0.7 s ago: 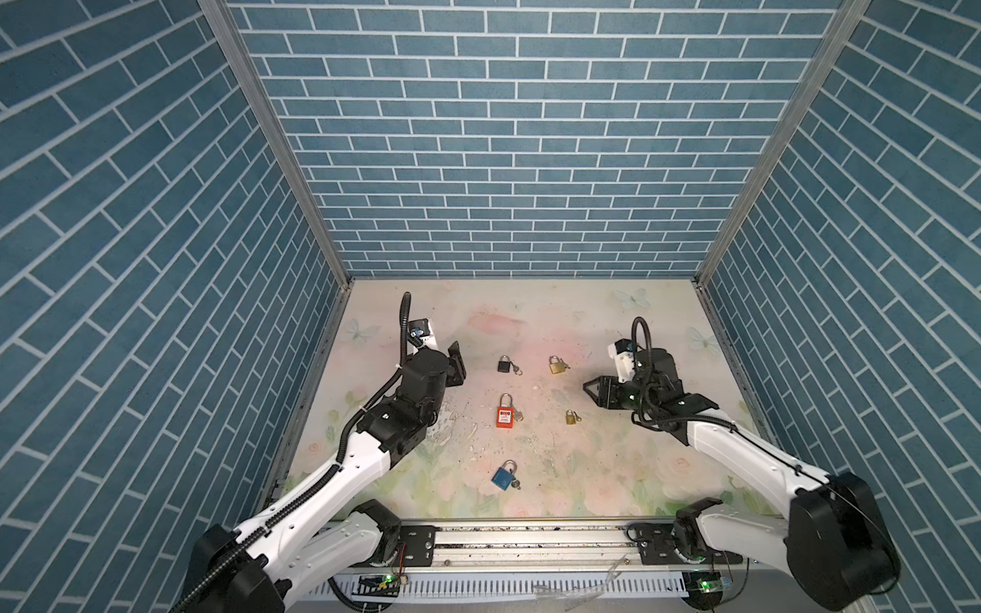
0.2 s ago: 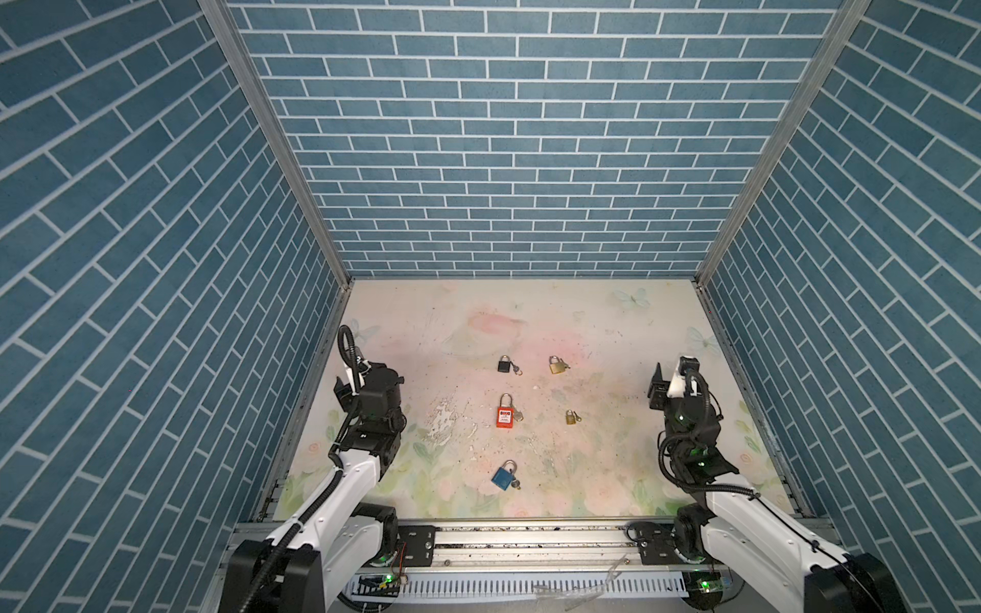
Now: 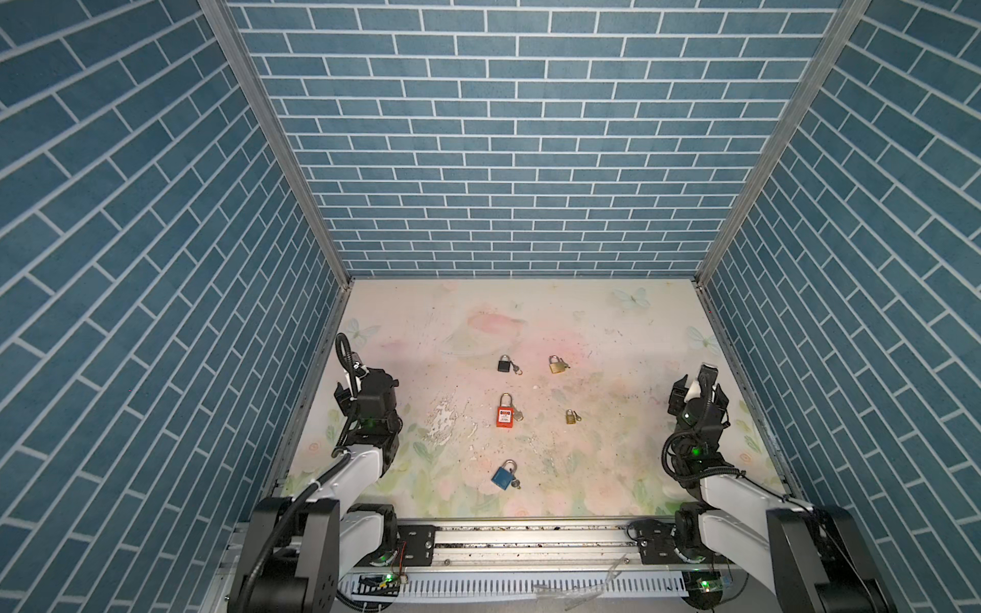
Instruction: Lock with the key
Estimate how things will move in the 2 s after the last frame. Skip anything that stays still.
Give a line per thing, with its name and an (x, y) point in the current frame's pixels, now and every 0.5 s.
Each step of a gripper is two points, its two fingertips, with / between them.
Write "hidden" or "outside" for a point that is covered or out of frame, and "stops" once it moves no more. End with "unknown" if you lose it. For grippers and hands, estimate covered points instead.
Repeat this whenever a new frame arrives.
robot's left gripper: (340, 385)/(367, 371) (369, 364)/(396, 357) (385, 356)/(419, 354) stops
robot's right gripper: (687, 378)/(716, 386) (670, 362)/(698, 366) (654, 353)/(690, 356) stops

